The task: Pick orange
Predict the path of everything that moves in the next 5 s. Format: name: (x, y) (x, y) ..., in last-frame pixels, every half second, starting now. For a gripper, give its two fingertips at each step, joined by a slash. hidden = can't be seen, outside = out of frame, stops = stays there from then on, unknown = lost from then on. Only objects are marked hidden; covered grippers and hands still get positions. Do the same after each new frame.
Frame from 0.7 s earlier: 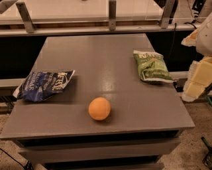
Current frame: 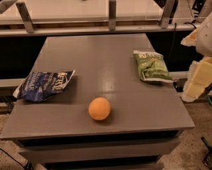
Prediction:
robot gripper: (181, 43)/(186, 100) (171, 47)/(182, 106) (162, 49)/(176, 110) (146, 54)/(166, 115) (135, 57)/(160, 119) (119, 63)/(147, 119) (110, 68)/(139, 121) (104, 73)/(132, 123) (98, 78)/(125, 126) (94, 83)/(122, 129) (93, 93)/(113, 127)

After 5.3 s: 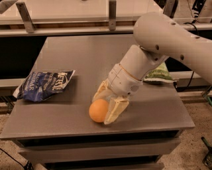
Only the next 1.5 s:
orange: (100, 111) (102, 107) (103, 104) (104, 102)
robot gripper: (93, 101)/(106, 123) (95, 98)/(107, 119) (96, 94)/(108, 116) (97, 92)/(109, 114)

